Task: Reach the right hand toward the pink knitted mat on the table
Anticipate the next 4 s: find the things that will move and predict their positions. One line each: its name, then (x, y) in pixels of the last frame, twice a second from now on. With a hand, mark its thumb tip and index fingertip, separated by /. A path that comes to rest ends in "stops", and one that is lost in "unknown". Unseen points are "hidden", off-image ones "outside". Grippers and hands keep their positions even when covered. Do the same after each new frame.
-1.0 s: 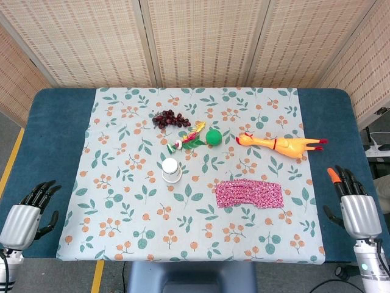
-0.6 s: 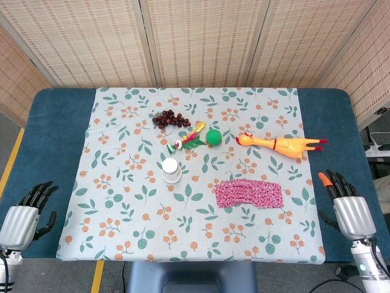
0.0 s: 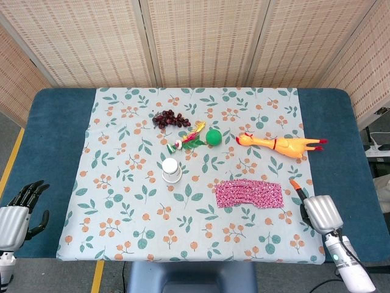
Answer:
pink patterned playing card: (274, 195) (274, 195) (274, 195) (279, 197) (290, 202) (299, 206) (300, 207) hidden hidden
right robot hand: (302, 206)/(291, 181) (286, 213)/(275, 191) (282, 212)/(271, 192) (287, 213)/(277, 193) (297, 216)/(288, 198) (303, 217)/(296, 204) (297, 215)/(290, 205) (287, 210)/(278, 197) (287, 205)/(279, 191)

